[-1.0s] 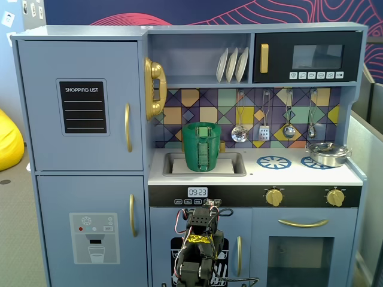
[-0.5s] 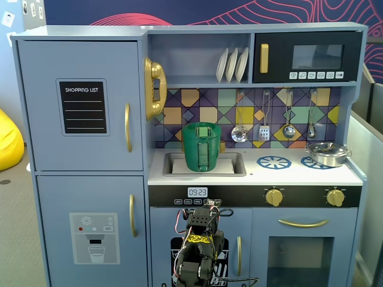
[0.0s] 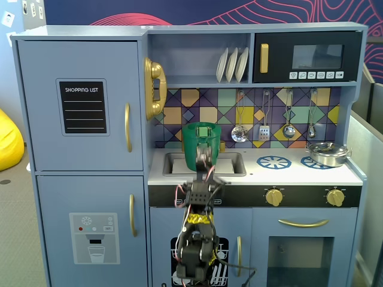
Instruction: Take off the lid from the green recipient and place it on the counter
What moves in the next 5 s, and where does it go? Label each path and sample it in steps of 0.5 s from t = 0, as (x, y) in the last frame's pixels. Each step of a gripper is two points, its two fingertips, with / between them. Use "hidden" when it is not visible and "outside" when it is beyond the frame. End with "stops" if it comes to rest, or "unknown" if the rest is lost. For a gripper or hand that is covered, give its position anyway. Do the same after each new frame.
green plastic lid: (202, 130) (202, 130) (202, 130) (202, 130) (221, 126) (244, 120) (267, 129) (276, 154) (271, 166) stops
black robot gripper: (201, 179)/(206, 179) (197, 139)/(209, 139) (198, 132)/(212, 132) (199, 131)/(210, 131) (215, 127)/(226, 128) (236, 122)/(247, 123) (256, 131)/(266, 132) (265, 155)/(275, 157) (261, 165)/(272, 167) (251, 166)/(264, 168) (221, 179)/(230, 180)

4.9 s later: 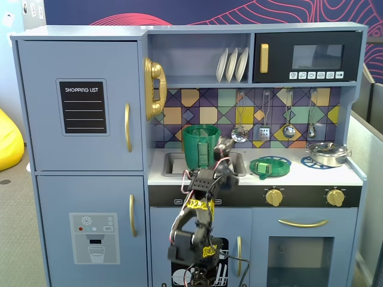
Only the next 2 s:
black robot gripper: (226, 173)/(235, 175) (204, 202)/(209, 202) (203, 220)/(208, 220) (200, 230)/(205, 230) (202, 232)/(208, 232)

